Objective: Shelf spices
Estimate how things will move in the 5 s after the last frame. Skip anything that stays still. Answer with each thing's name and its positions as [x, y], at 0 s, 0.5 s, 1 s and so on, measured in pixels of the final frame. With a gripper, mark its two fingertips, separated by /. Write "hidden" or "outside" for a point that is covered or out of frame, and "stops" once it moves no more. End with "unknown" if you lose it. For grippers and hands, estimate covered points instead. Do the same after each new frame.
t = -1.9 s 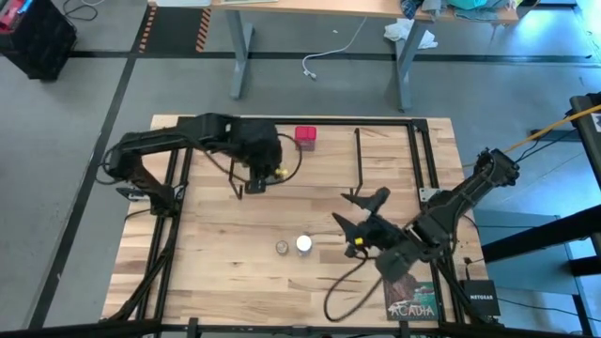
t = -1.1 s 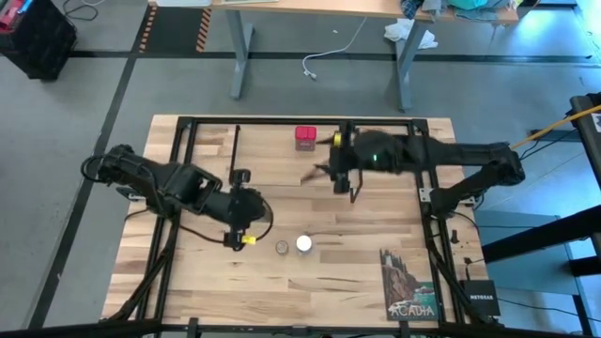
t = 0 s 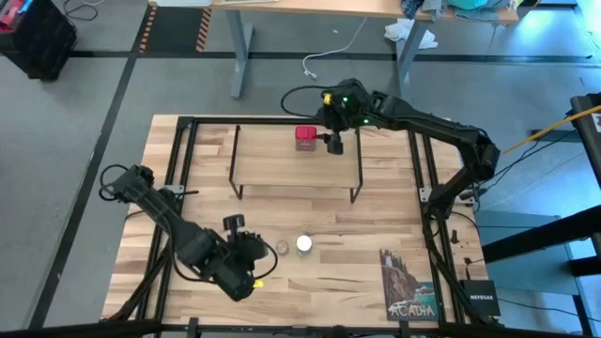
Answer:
red-lidded spice tin: [305, 138] [305, 138] [304, 138] [304, 137] [303, 136] [302, 135] [303, 134] [304, 135] [302, 138] [290, 140] [306, 158]
robot's left gripper: [256, 246]/[258, 255] [247, 262]/[249, 271] [247, 263]/[249, 272] [247, 262]/[250, 271] [248, 262]/[250, 271] [248, 262]/[250, 271] [247, 269]/[248, 277] [249, 270]/[250, 278] [249, 269]/[250, 276] [250, 260]/[254, 275] [252, 257]/[256, 276]
robot's right gripper: [312, 137]/[312, 121] [309, 144]/[308, 127] [306, 143]/[306, 127] [301, 139]/[301, 123] [302, 141]/[302, 125] [300, 138]/[300, 122] [301, 138]/[301, 122] [304, 143]/[303, 129] [301, 148]/[300, 135] [289, 147]/[287, 133] [287, 136]/[285, 119]

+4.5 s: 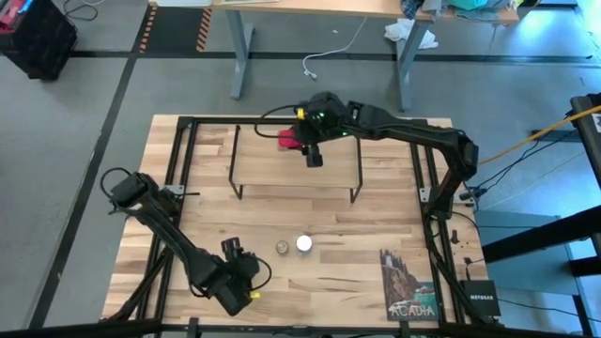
red-lidded spice tin: [290, 140] [306, 158] [322, 176] [333, 197] [329, 227] [325, 257] [320, 277] [316, 281] [312, 286] [295, 287] [279, 280]
robot's left gripper: [250, 260]/[254, 275] [252, 257]/[256, 276] [258, 242]/[263, 264] [246, 194]/[259, 213] [259, 171]/[270, 193] [274, 144]/[285, 169] [284, 135]/[292, 158] [285, 143]/[291, 166] [287, 157]/[290, 181] [286, 181]/[288, 204] [269, 191]/[272, 215]
robot's right gripper: [289, 147]/[287, 133] [287, 136]/[285, 119] [315, 154]/[315, 134] [336, 214]/[334, 194] [317, 265]/[315, 247] [315, 283]/[320, 266] [318, 268]/[327, 256] [319, 264]/[329, 252] [316, 291]/[319, 276] [295, 293]/[292, 277] [281, 285]/[277, 271]

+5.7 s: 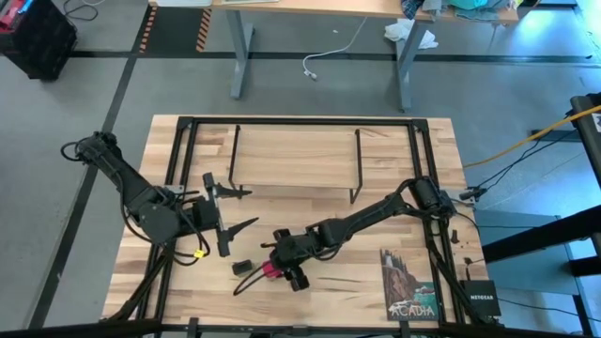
robot's left gripper: [252, 193]/[258, 217] [253, 188]/[260, 212] [253, 188]/[260, 212] [248, 180]/[257, 203] [248, 175]/[258, 196] [278, 195]/[283, 218] [290, 209]/[294, 235] [282, 190]/[291, 219] [239, 141]/[248, 167] [206, 135]/[213, 158] [192, 138]/[198, 157]
robot's right gripper: [277, 277]/[273, 264] [272, 279]/[267, 262] [267, 278]/[262, 260] [260, 254]/[255, 235] [310, 202]/[315, 176] [376, 149]/[389, 124] [416, 123]/[430, 101] [412, 138]/[425, 120] [385, 168]/[396, 152] [376, 186]/[386, 169] [382, 191]/[391, 173]

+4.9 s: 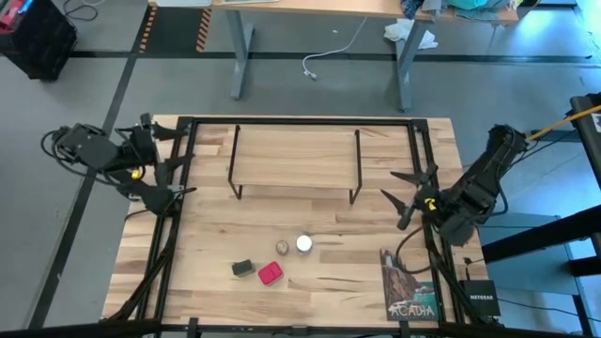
robot's left gripper: [193, 136]/[199, 156] [195, 149]/[199, 167] [189, 148]/[191, 165] [194, 152]/[196, 165] [200, 153]/[202, 171] [206, 160]/[208, 178] [207, 162]/[208, 179] [209, 164]/[210, 182] [214, 168]/[216, 185] [223, 175]/[224, 192] [224, 174]/[225, 191]
robot's right gripper: [381, 191]/[390, 174] [390, 185]/[397, 166] [406, 162]/[413, 144] [406, 164]/[412, 147] [398, 190]/[399, 171] [400, 190]/[400, 171] [396, 188]/[395, 169] [378, 182]/[377, 163] [363, 173]/[361, 155] stops

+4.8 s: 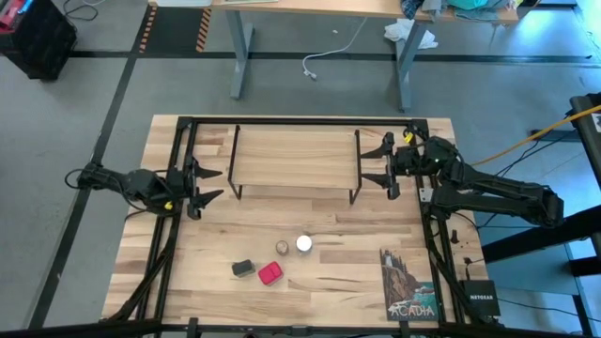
robot's left gripper: [224, 175]/[225, 191] [225, 176]/[226, 193] [229, 180]/[229, 196] [225, 175]/[225, 192] [237, 173]/[238, 192] [249, 182]/[248, 201] [255, 192]/[252, 211] [256, 193]/[253, 212] [255, 200]/[253, 217] [245, 221]/[241, 236] [248, 239]/[245, 257]
robot's right gripper: [360, 175]/[359, 157] [360, 175]/[358, 158] [360, 177]/[357, 160] [367, 173]/[366, 155] [377, 173]/[375, 154] [380, 176]/[374, 159] [375, 178]/[368, 162] [363, 176]/[358, 161] [362, 165]/[359, 152] [362, 167]/[358, 155] [364, 162]/[360, 149]

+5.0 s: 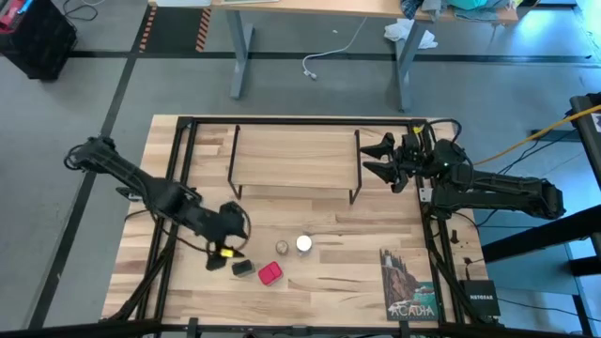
dark green spice tin: [243, 269] [243, 269] hidden hidden hidden hidden hidden [242, 273] [241, 267] [241, 242] [241, 217]
robot's left gripper: [248, 239]/[245, 257] [246, 248]/[247, 265] [236, 255]/[240, 271] [240, 255]/[245, 271] [240, 259]/[245, 275] [240, 260]/[245, 276] [242, 259]/[246, 274] [241, 261]/[243, 269] [237, 252]/[238, 259] [230, 222]/[231, 230] [232, 196]/[232, 204]
robot's right gripper: [364, 162]/[360, 149] [378, 152]/[374, 136] [381, 150]/[378, 133] [382, 149]/[379, 131] [381, 149]/[379, 132] [381, 150]/[378, 132] [380, 150]/[377, 133] [379, 151]/[376, 134] stops

